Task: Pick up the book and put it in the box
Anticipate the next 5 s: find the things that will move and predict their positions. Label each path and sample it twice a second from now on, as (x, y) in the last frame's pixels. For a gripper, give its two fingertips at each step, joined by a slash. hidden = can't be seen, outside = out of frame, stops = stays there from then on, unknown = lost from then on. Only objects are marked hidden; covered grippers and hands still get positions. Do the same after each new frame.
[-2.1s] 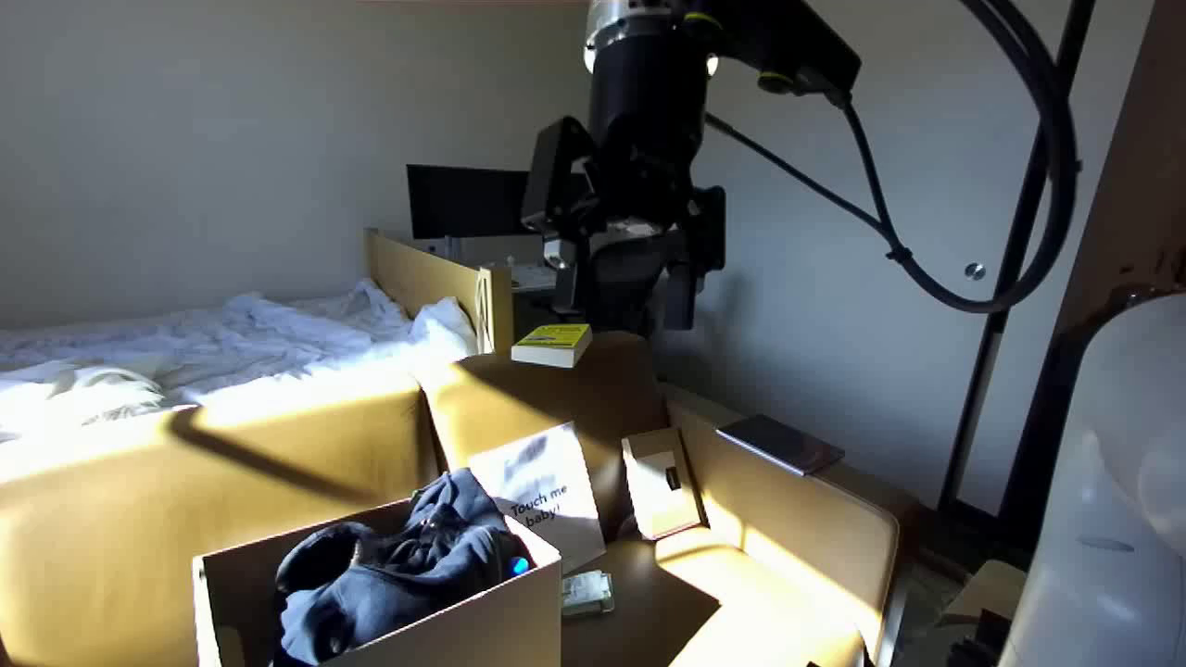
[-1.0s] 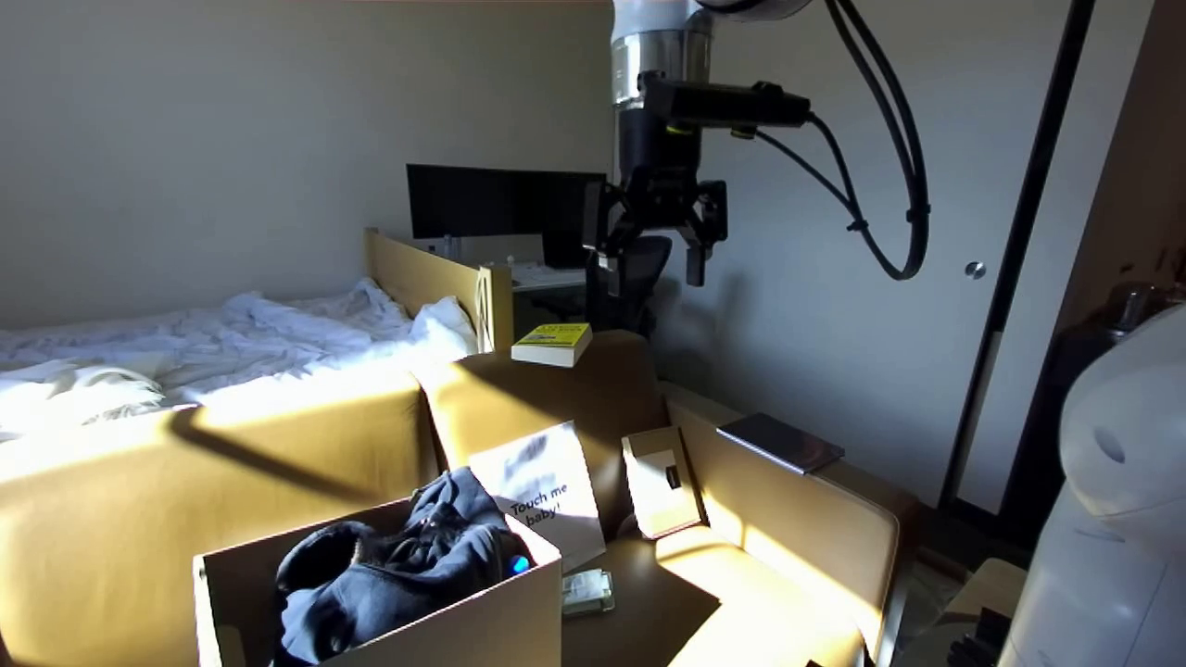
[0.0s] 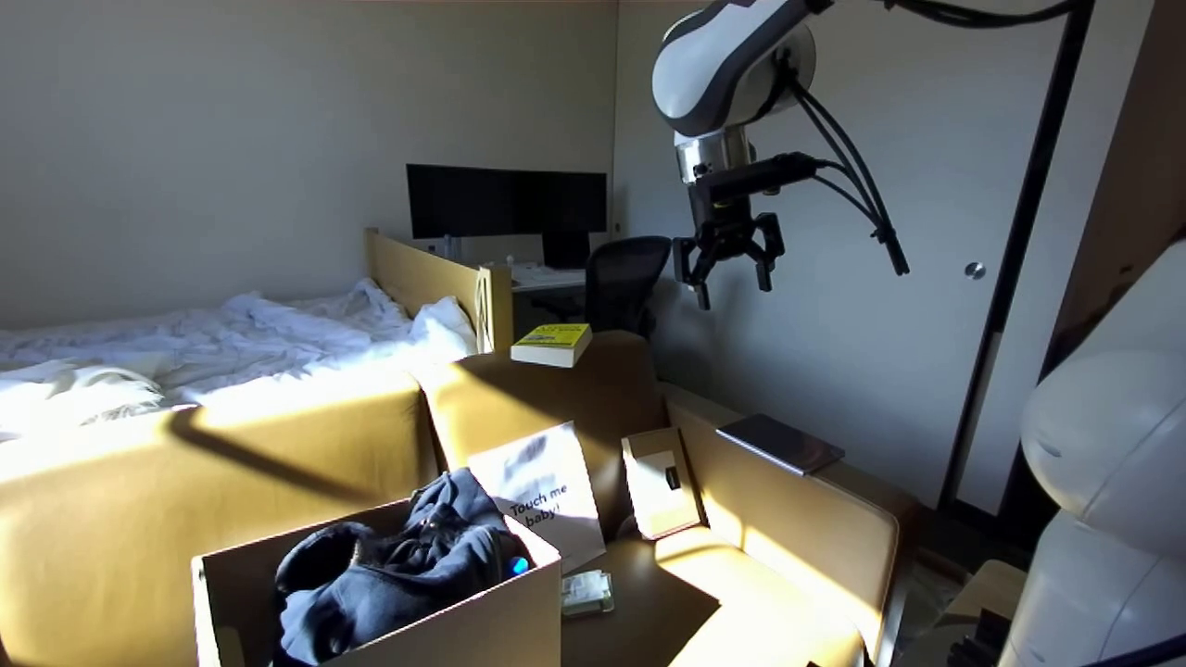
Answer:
gripper: (763, 291)/(708, 309) (731, 330)/(682, 350) (755, 347)/(719, 379) (754, 350)/(719, 382) (754, 386)/(726, 419) (759, 406)/(741, 443) (747, 404)/(733, 442) (756, 406)/(741, 443) (757, 407)/(744, 445) (776, 398)/(764, 436) (775, 412)/(757, 448)

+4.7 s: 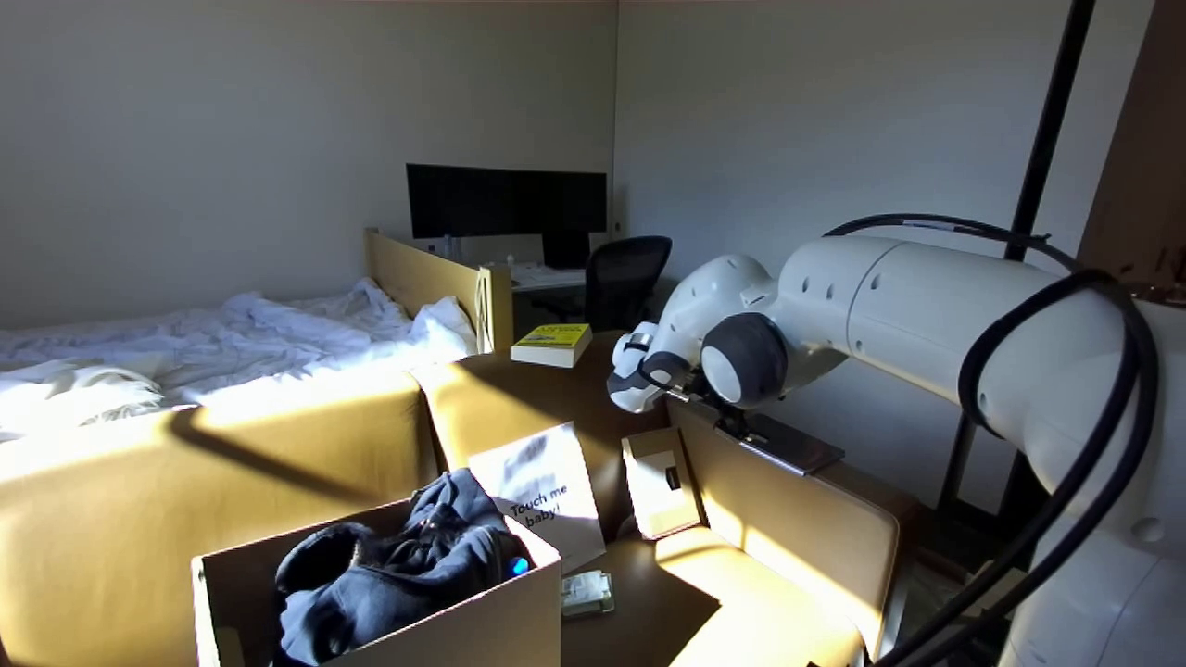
gripper: (783, 400)/(769, 438) (766, 421)/(741, 454) (724, 436)/(694, 461) (725, 446)/(692, 463) (728, 437)/(696, 459) (741, 421)/(707, 441) (756, 417)/(723, 439) (762, 425)/(732, 450) (766, 429)/(737, 454) (772, 420)/(747, 449) (774, 418)/(751, 449)

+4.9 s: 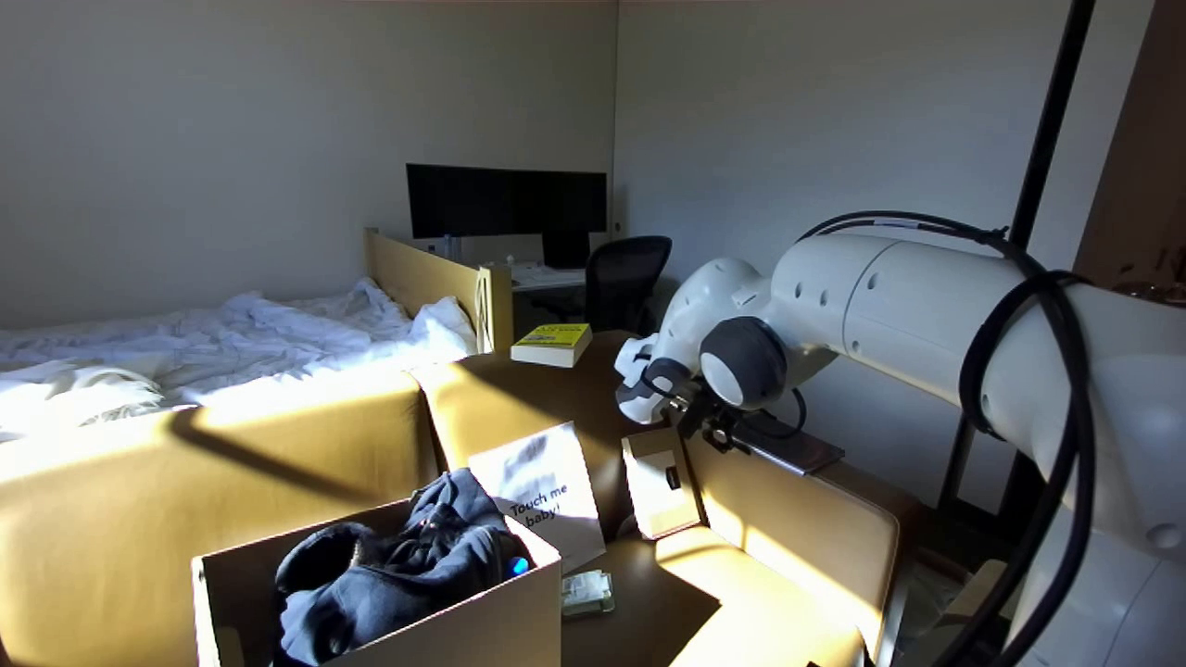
gripper: (774, 419)/(751, 450) (775, 420)/(758, 444) (782, 429)/(777, 438) (784, 429)/(783, 431) (770, 426)/(766, 436) (751, 420)/(736, 446) (749, 367)/(724, 397) (819, 328)/(790, 350) (847, 335)/(827, 351) (848, 340)/(831, 353) (843, 364)/(841, 372)

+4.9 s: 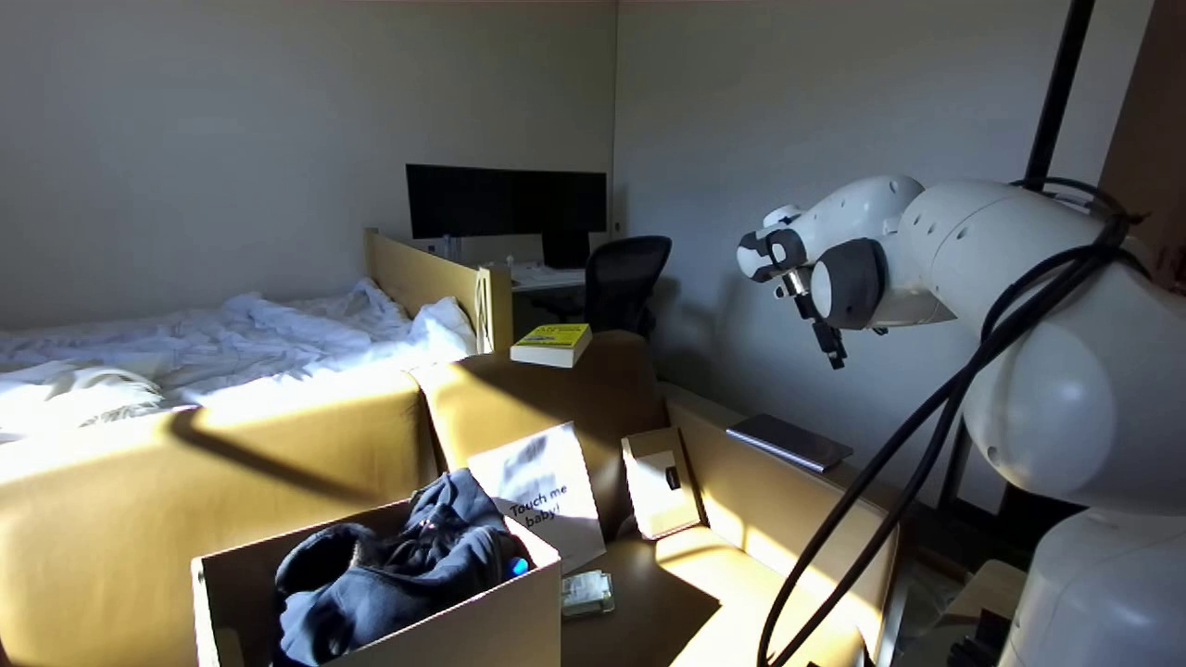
gripper: (844, 359)/(840, 368) (837, 394)/(842, 395) (821, 412)/(815, 405) (790, 402)/(770, 394) (782, 385)/(752, 379) (796, 390)/(760, 385) (820, 411)/(780, 407) (830, 421)/(786, 417) (828, 414)/(785, 410) (856, 388)/(814, 393) (831, 387)/(796, 398)

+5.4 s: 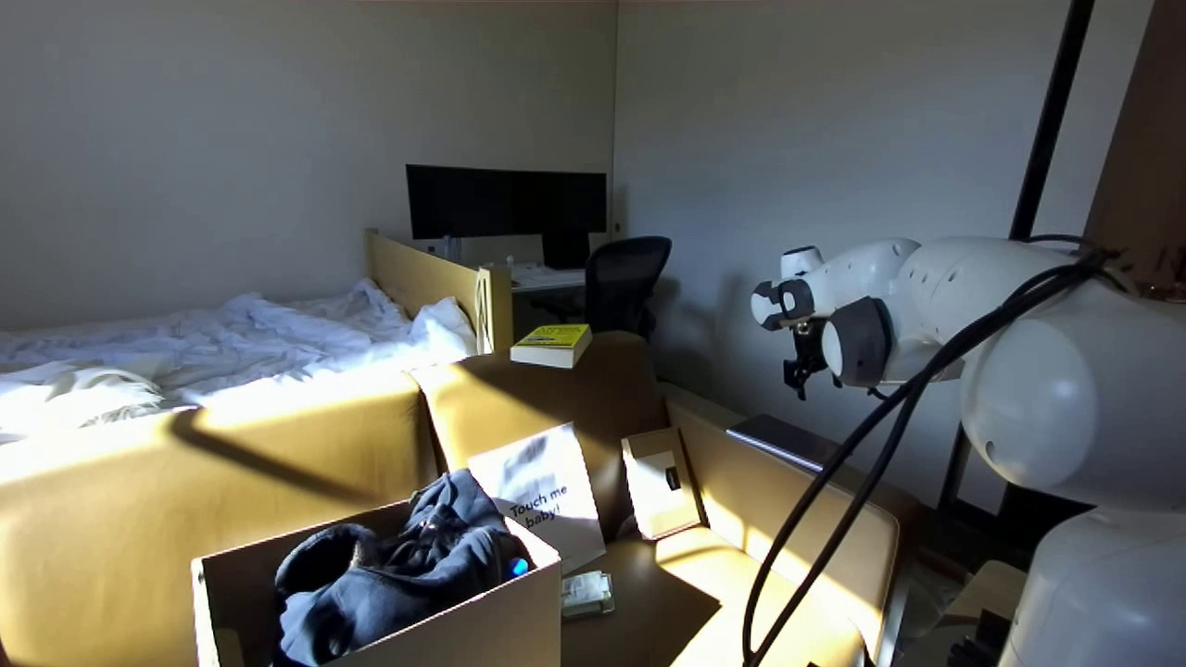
gripper: (837, 387)/(804, 399) (826, 401)/(793, 413) (837, 408)/(803, 420) (839, 423)/(805, 434) (843, 430)/(809, 441) (836, 431)/(806, 442) (834, 435)/(805, 445) (832, 439)/(804, 449) (833, 440)/(804, 450) (831, 442)/(804, 453) (815, 437)/(795, 452)

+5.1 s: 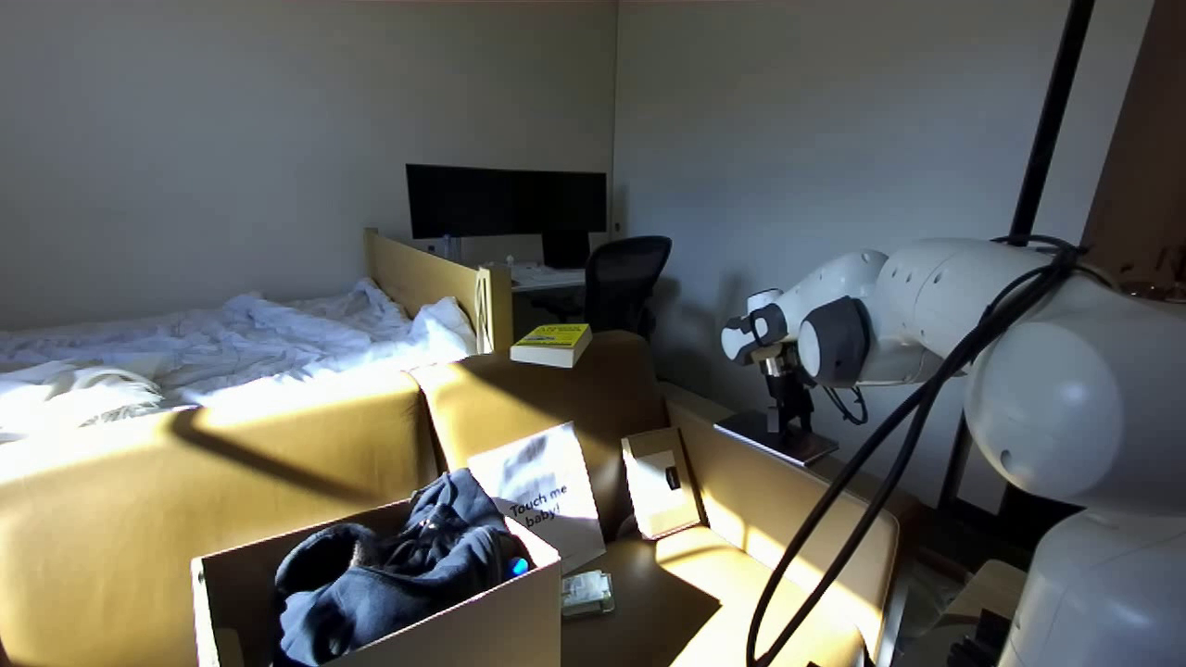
gripper: (809, 435)/(791, 450) (802, 434)/(788, 450) (800, 438)/(791, 450) (800, 443)/(798, 446) (816, 447)/(816, 447) (824, 450)/(824, 450) (837, 408)/(837, 408) (800, 370)/(792, 375) (778, 355)/(762, 375) (765, 374)/(748, 404) (741, 396)/(714, 419)

